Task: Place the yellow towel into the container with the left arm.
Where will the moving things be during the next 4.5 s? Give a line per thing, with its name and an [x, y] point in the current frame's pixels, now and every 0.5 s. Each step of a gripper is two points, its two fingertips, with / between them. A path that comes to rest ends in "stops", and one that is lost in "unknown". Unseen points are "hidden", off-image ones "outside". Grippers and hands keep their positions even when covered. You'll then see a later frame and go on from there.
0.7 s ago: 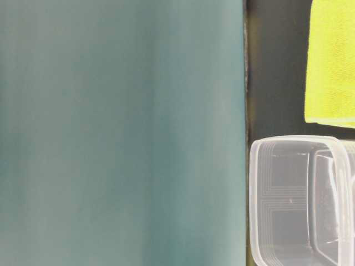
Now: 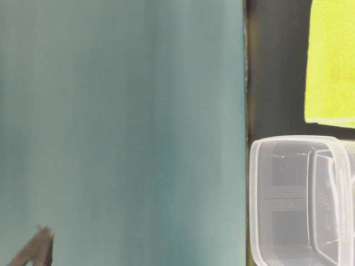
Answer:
yellow towel: [333, 62] [333, 62] [333, 62] [335, 62] [341, 61] [280, 105] [174, 177] [213, 199] [256, 199] [312, 204]
black robot gripper: [40, 226]/[53, 231] [143, 155]/[147, 166] [247, 84]/[242, 101] [323, 37]/[316, 62] [354, 28]/[354, 64] [280, 91]/[283, 101] [155, 184]/[162, 188] [193, 218]/[200, 224] [226, 213]/[233, 223] [187, 225]/[198, 246]

